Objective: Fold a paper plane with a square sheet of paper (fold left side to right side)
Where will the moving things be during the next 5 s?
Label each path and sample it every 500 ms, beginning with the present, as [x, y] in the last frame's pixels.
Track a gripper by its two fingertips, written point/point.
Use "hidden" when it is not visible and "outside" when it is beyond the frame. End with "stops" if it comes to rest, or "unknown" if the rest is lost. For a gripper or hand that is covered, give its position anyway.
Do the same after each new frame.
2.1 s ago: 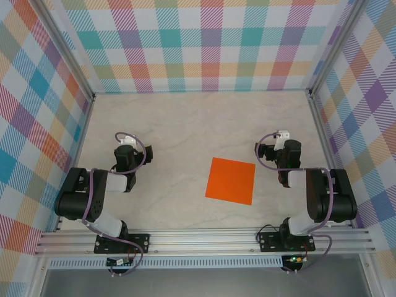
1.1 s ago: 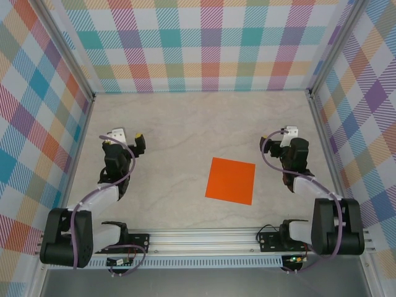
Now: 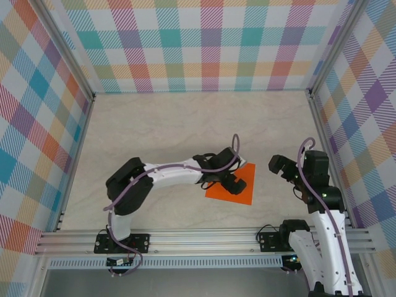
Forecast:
orange paper sheet: [230, 181] [230, 181] [222, 174] [214, 168] [210, 164] [210, 164] [210, 163] [212, 161] [214, 157] [224, 141] [219, 141]
robot's left gripper: [225, 170]/[240, 185] [223, 171]/[239, 185] [207, 161]/[224, 172] [199, 157]/[216, 167] [190, 164]/[208, 168] [192, 172]/[209, 173] [193, 173]/[209, 173] [194, 172]/[211, 172] [172, 161]/[188, 157] [179, 148]/[188, 147] [188, 140]/[193, 143]
robot's right gripper: [274, 160]/[295, 170] [277, 161]/[298, 171] [277, 162]/[298, 172] [269, 161]/[289, 171] [231, 152]/[251, 155] [212, 142]/[232, 143] [209, 148]/[227, 149] [209, 161]/[219, 161] [215, 154]/[220, 155] [223, 139]/[226, 139] [219, 141]/[220, 140]

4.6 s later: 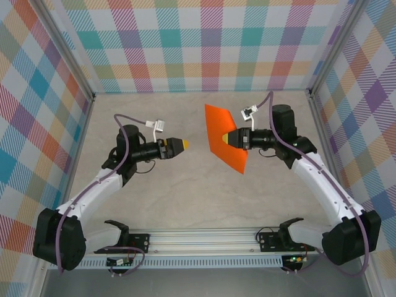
orange paper sheet: [226, 137] [217, 142] [212, 146] [211, 156] [208, 169] [205, 167] [207, 167] [211, 166] stops
robot's left gripper: [180, 144]/[188, 144] [190, 139]/[194, 143] [196, 143]/[197, 145] [196, 151]/[196, 151] [191, 166]/[191, 166] [190, 164]/[190, 164] [195, 163]/[203, 161] [205, 164]/[214, 160] stops
robot's right gripper: [223, 138]/[225, 137] [217, 143]/[218, 142] [215, 145]/[216, 144] [230, 145]/[251, 144] [225, 164]/[232, 166] [218, 167]/[220, 168] [218, 168]/[219, 168] [217, 168]/[218, 168] [221, 160]/[227, 162] [215, 160]/[221, 163] [217, 163]/[217, 163]

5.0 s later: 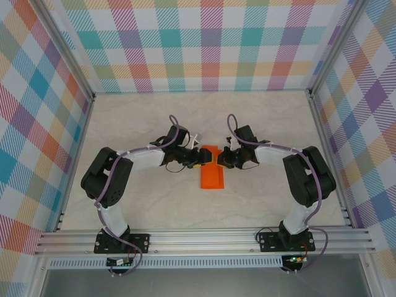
robot's right gripper: [217, 164]/[217, 164] [222, 163]/[222, 163] [222, 165]/[222, 165] [222, 166]/[222, 166] [222, 164]/[226, 165] [233, 166]/[238, 167] [234, 169]/[238, 170] [233, 169]/[237, 170] [232, 168]/[236, 168] [232, 168]/[236, 169] [230, 169]/[233, 169]

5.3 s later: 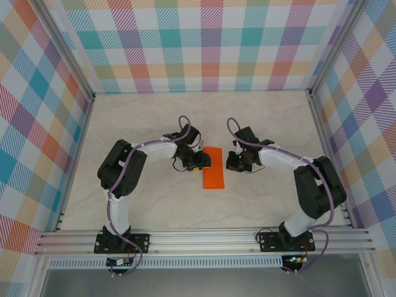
robot's left gripper: [202, 169]/[210, 168] [202, 169]/[210, 168] [202, 169]/[210, 168] [202, 163]/[208, 162] [210, 168]/[213, 168] [205, 170]/[208, 170] [198, 169]/[200, 168] [209, 166]/[211, 166] [203, 163]/[205, 163] [201, 160]/[202, 160] [208, 159]/[209, 159]
robot's right gripper: [228, 168]/[229, 168] [220, 170]/[220, 170] stops

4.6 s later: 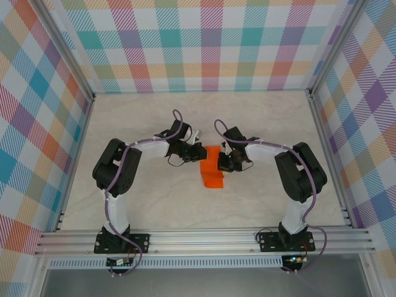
robot's left gripper: [207, 158]/[208, 158] [208, 159]/[208, 159] [204, 150]/[205, 150] [197, 143]/[199, 142] [206, 155]/[208, 154] [208, 162]/[211, 161] [208, 162]/[210, 161] [208, 162]/[211, 162] [210, 168]/[213, 168] [208, 173]/[211, 173] [205, 179]/[207, 179]
robot's right gripper: [220, 170]/[220, 170] [220, 170]/[220, 170] [220, 170]/[220, 170] [220, 170]/[220, 170] [220, 170]/[220, 170] [221, 170]/[221, 170] [220, 150]/[220, 150] [214, 154]/[214, 154] stops

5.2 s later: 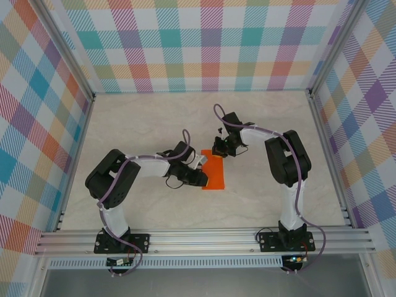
robot's left gripper: [205, 184]/[208, 185] [201, 194]/[204, 195] [201, 160]/[204, 159] [206, 158]/[208, 157] [204, 158]/[207, 158] [204, 159]/[207, 158] [204, 159]/[207, 158] [197, 156]/[205, 156] [205, 180]/[217, 188] [213, 178]/[226, 190] [214, 179]/[222, 186]
robot's right gripper: [214, 155]/[214, 155] [214, 155]/[214, 155] [221, 144]/[231, 146] [224, 168]/[238, 172] [219, 168]/[231, 173] [216, 170]/[224, 174] [213, 166]/[220, 170] [213, 161]/[219, 165] [212, 155]/[217, 158] stops

